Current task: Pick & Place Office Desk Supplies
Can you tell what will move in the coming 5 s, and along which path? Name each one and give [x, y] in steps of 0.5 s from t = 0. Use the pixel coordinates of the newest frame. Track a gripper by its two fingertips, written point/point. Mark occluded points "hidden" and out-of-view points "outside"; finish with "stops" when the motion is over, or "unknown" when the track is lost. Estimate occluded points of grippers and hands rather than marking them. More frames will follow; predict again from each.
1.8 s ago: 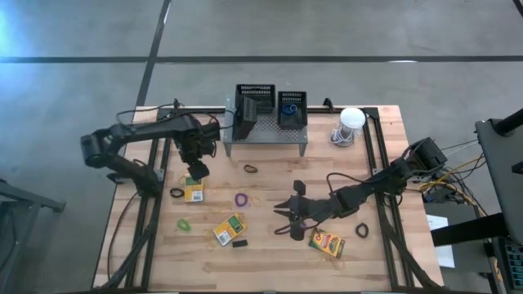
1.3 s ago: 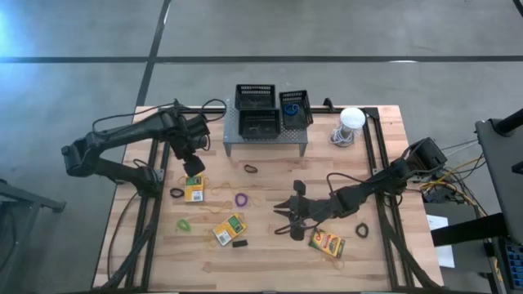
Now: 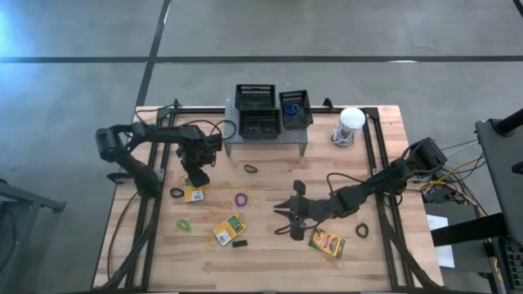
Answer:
robot's left gripper: [191, 175]/[194, 181] [193, 175]/[193, 175] [188, 172]/[188, 172] [193, 170]/[196, 177] [192, 176]/[195, 183] [196, 180]/[196, 181] [193, 181]/[193, 181] [196, 191]/[196, 191] [209, 201]/[209, 201] [212, 202]/[212, 202] [193, 214]/[194, 215]
robot's right gripper: [274, 211]/[274, 208] [274, 211]/[274, 208] [274, 211]/[274, 208] [274, 211]/[274, 208] [274, 211]/[274, 208] [274, 211]/[274, 208] [274, 211]/[274, 208] [274, 211]/[274, 208] [270, 212]/[270, 207] [236, 212]/[236, 201] [244, 203]/[245, 193]

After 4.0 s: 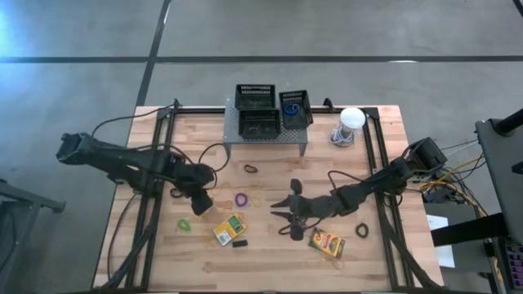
yellow crayon box: hidden hidden hidden [200, 200] [201, 201] [203, 202] [204, 203] [204, 203] [205, 204] [218, 200] [231, 196]
robot's left gripper: [209, 201]/[209, 201] [212, 202]/[212, 202] [193, 214]/[194, 215] [189, 192]/[195, 195] [189, 190]/[198, 194] [197, 193]/[200, 195] [198, 194]/[199, 194] [192, 190]/[198, 194] [197, 198]/[199, 199] [211, 196]/[211, 196] [223, 196]/[223, 196]
robot's right gripper: [270, 212]/[270, 207] [236, 212]/[236, 201] [244, 203]/[245, 193] [240, 201]/[240, 193] [242, 202]/[242, 194] [242, 202]/[242, 194] [242, 202]/[242, 195] [242, 201]/[242, 195] [242, 201]/[242, 195] [240, 206]/[238, 198] [235, 198]/[234, 185]

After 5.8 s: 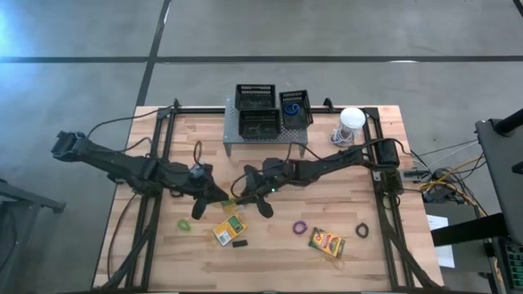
yellow crayon box: [235, 203] [253, 193] [259, 189] [261, 186] [262, 180] [251, 148] [250, 99] [258, 91] hidden [255, 102] [256, 102]
robot's left gripper: [229, 196]/[228, 199] [234, 198]/[232, 205] [246, 181]/[246, 194] [260, 181]/[260, 194] [259, 187]/[259, 189] [252, 170]/[252, 173] [247, 98]/[248, 100] [255, 90]/[255, 92] [252, 96]/[253, 99] [252, 88]/[254, 98] [240, 112]/[242, 123]
robot's right gripper: [237, 205]/[236, 204] [257, 199]/[256, 197] [265, 188]/[264, 186] [265, 185]/[264, 183] [264, 187]/[264, 184] [277, 182]/[277, 174] [276, 177]/[277, 172] [273, 184]/[274, 178] stops

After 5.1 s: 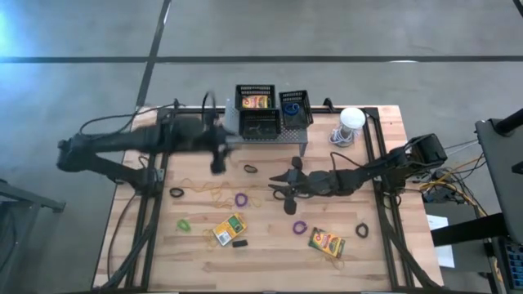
purple hair tie: [300, 227] [300, 227] [300, 227] [299, 226] [283, 206] [290, 126] [293, 108] [290, 113] [290, 117] stops
robot's left gripper: [240, 136]/[242, 147] [239, 186]/[238, 196] [238, 176]/[239, 186] [238, 175]/[239, 185] [238, 175]/[239, 185] [238, 174]/[239, 184] [238, 175]/[239, 184] [238, 175]/[239, 185] [238, 176]/[239, 185] [238, 176]/[239, 186] [243, 172]/[246, 180]
robot's right gripper: [268, 186]/[269, 181] [286, 206]/[286, 202] [298, 219]/[299, 211] [300, 222]/[300, 217] [285, 213]/[285, 212] [299, 113]/[299, 112] [297, 102]/[298, 102] [292, 114]/[293, 113] [287, 112]/[290, 108] [275, 178]/[274, 173] [263, 200]/[263, 196]

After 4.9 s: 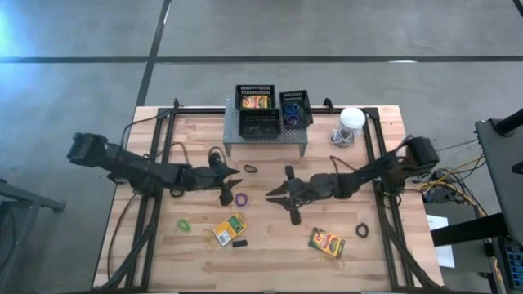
black hair tie: [251, 169] [251, 169] [251, 175] [251, 180] [249, 140] hidden hidden [251, 124] stops
robot's left gripper: [240, 173]/[243, 180] [250, 166]/[254, 174] [251, 167]/[253, 172] [254, 179]/[254, 179] [252, 132]/[252, 133] [255, 119]/[255, 120] [253, 111]/[257, 117] [246, 110]/[251, 117] [245, 129]/[249, 138] [251, 178]/[251, 188] [249, 180]/[249, 189]
robot's right gripper: [266, 200]/[266, 197] [260, 200]/[260, 196] [262, 199]/[261, 195] [262, 200]/[262, 196] [262, 199]/[261, 195] [262, 199]/[261, 195] [262, 199]/[261, 195] [262, 199]/[261, 196] [276, 193]/[277, 189] [309, 214]/[309, 210] [343, 245]/[344, 242]

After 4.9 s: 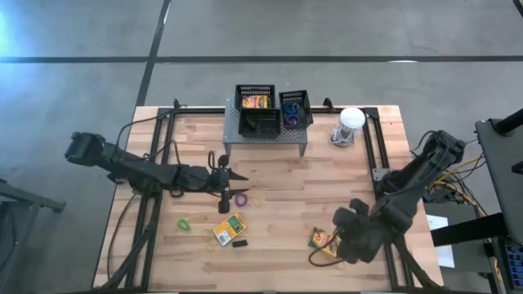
yellow crayon box: [327, 243] [326, 244] [318, 238] [292, 224] [285, 221] stops
robot's left gripper: [249, 180]/[249, 190] [249, 180]/[249, 189] [249, 180]/[249, 189] [249, 180]/[249, 189] [250, 191]/[249, 200] [262, 213]/[262, 214] [270, 216]/[270, 216] [275, 218]/[275, 218] [275, 218]/[275, 218] [276, 218]/[276, 218] [280, 217]/[280, 217]
robot's right gripper: [336, 234]/[337, 231] [342, 258]/[343, 255] [338, 244]/[339, 241] [295, 204]/[296, 202] [281, 204]/[282, 201] [300, 230]/[304, 226] [290, 227]/[297, 225] [288, 222]/[295, 221] [283, 212]/[290, 210] [282, 210]/[288, 208] [286, 216]/[291, 214]

